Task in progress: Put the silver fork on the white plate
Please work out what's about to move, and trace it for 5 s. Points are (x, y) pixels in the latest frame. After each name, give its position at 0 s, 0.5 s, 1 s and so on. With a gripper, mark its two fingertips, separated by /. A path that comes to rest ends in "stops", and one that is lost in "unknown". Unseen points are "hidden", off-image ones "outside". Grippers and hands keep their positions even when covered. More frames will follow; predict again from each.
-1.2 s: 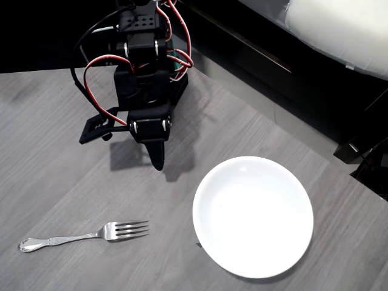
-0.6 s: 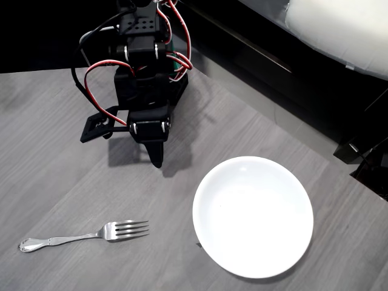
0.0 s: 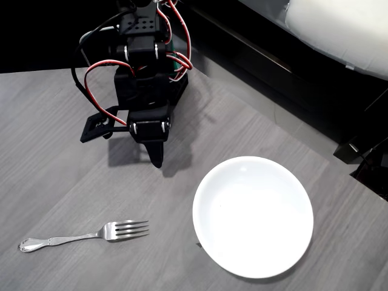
silver fork: (84, 236) (84, 236) (84, 236) (84, 236) (84, 236) (84, 236) (84, 235) (85, 233) (103, 226) (140, 223) (187, 223)
gripper: (158, 164)/(158, 164) (151, 165)/(151, 165) (105, 170)/(105, 170) (100, 210)/(100, 227) (106, 220)/(108, 249) (111, 222)/(114, 251) (111, 224)/(112, 233) (110, 221)/(110, 230) (117, 208)/(119, 218) (191, 182)/(196, 190) (234, 187)/(241, 194)

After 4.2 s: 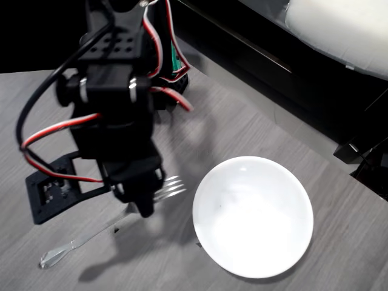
silver fork: (112, 222) (159, 223) (206, 224) (218, 227) (208, 231) (205, 231) (218, 226) (218, 221) stops
gripper: (138, 198)/(141, 207) (220, 179)/(226, 186) (239, 191)/(246, 198) (238, 207)/(244, 215) (237, 211)/(238, 213) (240, 216)/(247, 225) (246, 222)/(260, 239) (247, 212)/(266, 235) (212, 210)/(215, 217) (164, 182)/(164, 182) (159, 172)/(159, 172)

